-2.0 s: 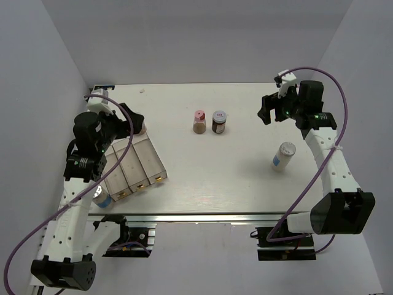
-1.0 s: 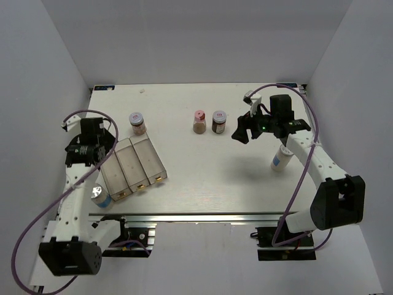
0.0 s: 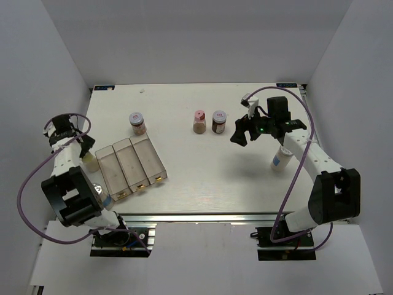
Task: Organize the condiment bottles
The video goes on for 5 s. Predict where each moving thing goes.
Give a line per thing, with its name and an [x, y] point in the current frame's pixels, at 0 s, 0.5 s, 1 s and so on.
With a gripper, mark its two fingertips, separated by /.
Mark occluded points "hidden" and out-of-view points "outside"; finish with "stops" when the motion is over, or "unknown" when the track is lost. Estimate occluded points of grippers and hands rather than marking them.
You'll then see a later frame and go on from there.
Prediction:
yellow-capped spice bottle: [90, 161] [90, 161] [88, 158] [82, 146] [97, 149] [105, 157] [107, 163] stops
robot's left gripper: [78, 162]/[89, 148] [81, 159]/[89, 151] [77, 157]/[85, 148] [70, 146]/[79, 136] [93, 147]/[102, 139] [95, 154]/[104, 146] [95, 162]/[110, 149] [79, 150]/[95, 134] [77, 158]/[92, 140] [78, 160]/[92, 142] [78, 163]/[93, 144]
robot's right gripper: [231, 139]/[242, 129] [231, 142]/[242, 131] [231, 143]/[242, 133] [230, 144]/[241, 134] [230, 144]/[241, 134] [230, 144]/[241, 134] [229, 142]/[239, 131] [201, 123]/[211, 110] [196, 114]/[208, 104] [195, 122]/[204, 113] [195, 120]/[201, 113]

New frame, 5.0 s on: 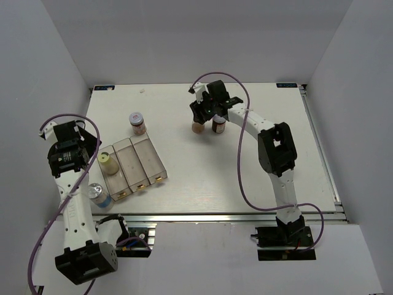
pink-capped spice bottle: [199, 121] [160, 127] [131, 152] [114, 167] [114, 168] [114, 173] stops
robot's left gripper: [78, 163]/[93, 144] [76, 159]/[91, 141] [56, 159]/[71, 136] [61, 164]/[76, 141] [67, 164]/[82, 142] [71, 166]/[86, 146] [77, 174]/[92, 153] [90, 177]/[97, 165] [94, 194]/[103, 175] [93, 195]/[101, 175] [96, 188]/[101, 173]
robot's right gripper: [195, 120]/[201, 114] [162, 125]/[164, 114] [128, 159]/[128, 149] [115, 167]/[116, 157] [113, 170]/[114, 160] [112, 177]/[113, 166] [112, 180]/[113, 163] [130, 171]/[131, 157] [175, 150]/[179, 139] [185, 147]/[189, 137] [186, 145]/[191, 136]

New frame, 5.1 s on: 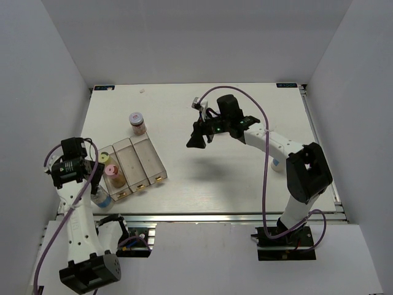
silver-lidded shaker with blue label: [100, 196] [100, 196] [100, 196] [100, 196] [98, 196] [96, 196] [95, 196] [89, 191] [78, 180] [82, 165] [99, 147]
robot's left gripper: [97, 187]/[101, 173] [105, 191]/[112, 168] [109, 195]/[113, 172] [105, 199]/[108, 177] [99, 201]/[102, 180] [93, 201]/[96, 182] [90, 200]/[93, 184] [89, 199]/[92, 185] [74, 186]/[79, 170] [71, 165]/[79, 150] [84, 146]/[95, 133]
robot's right gripper: [186, 145]/[191, 136] [186, 146]/[191, 137] [187, 145]/[192, 136] [189, 143]/[194, 134] [191, 141]/[197, 133] [193, 142]/[198, 134] stops

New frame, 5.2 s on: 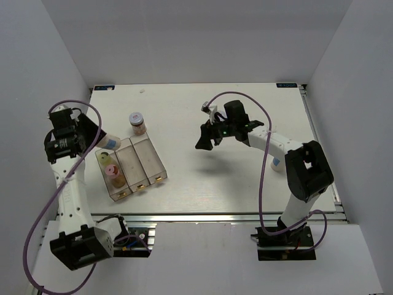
silver-lidded shaker with blue label: [106, 141] [113, 146] [121, 151] [124, 151] stops
silver-lidded shaker with blue label: [283, 156] [283, 156] [283, 156] [283, 156] [283, 156] [283, 156] [283, 156] [283, 156] [283, 156] [272, 153] [232, 145]
robot's left gripper: [93, 144]/[104, 133] [103, 146]/[115, 137] [106, 150]/[119, 141] [112, 149]/[129, 140] [106, 143]/[124, 133] [100, 122]/[118, 109] [110, 130]/[127, 118] [111, 131]/[128, 121] [112, 133]/[129, 123] [112, 133]/[129, 123] [105, 127]/[124, 117]
robot's right gripper: [196, 146]/[202, 139] [197, 147]/[203, 139] [197, 148]/[203, 140] [198, 148]/[204, 140] [201, 141]/[203, 140] [233, 111]/[252, 107] [274, 140]/[294, 138] [276, 152]/[294, 149] [277, 154]/[296, 150] [277, 153]/[291, 150] [231, 148]/[237, 137]

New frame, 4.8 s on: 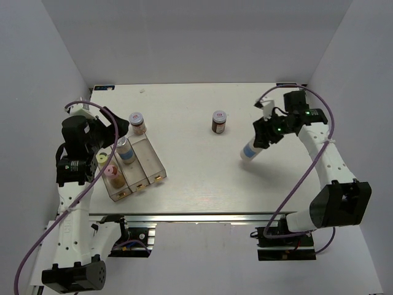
silver-lidded shaker with blue label: [253, 147] [194, 140] [154, 148] [135, 161] [133, 165] [132, 169] stops
robot's left gripper: [110, 132]/[127, 122] [90, 124]/[110, 113] [76, 139]/[96, 126] [76, 147]/[96, 132] [76, 149]/[96, 135] [79, 148]/[99, 134] [105, 122]/[107, 121] [121, 127]/[139, 120] [125, 117]/[143, 112] [128, 122]/[145, 119] [131, 123]/[144, 120]
robot's right gripper: [254, 145]/[263, 138] [191, 139]/[193, 126] [146, 154]/[147, 140] [129, 158]/[131, 145] [128, 165]/[130, 152] [127, 170]/[129, 152] [159, 128]/[159, 128] [208, 129]/[218, 121] [222, 128]/[233, 122] stops

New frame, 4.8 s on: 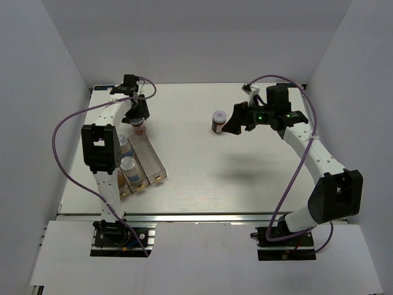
light brown sauce jar with white lid: [138, 124] [139, 122] [141, 119] [140, 128] [139, 139] [139, 143] stops
robot's left gripper: [130, 123]/[145, 120] [131, 122]/[144, 119] [133, 115]/[147, 112] [131, 123]/[146, 120] [131, 134]/[146, 132] [132, 138]/[146, 136] [130, 134]/[148, 132] [128, 104]/[148, 99] [116, 107]/[138, 100] [116, 115]/[137, 107] [113, 117]/[135, 109]
robot's right gripper: [222, 129]/[233, 123] [223, 130]/[234, 124] [223, 131]/[235, 125] [225, 129]/[232, 126] [227, 128]/[229, 127] [225, 129]/[231, 126] [225, 131]/[236, 124] [218, 126]/[232, 119] [210, 120]/[222, 113] [214, 126]/[225, 120] [213, 121]/[223, 114]

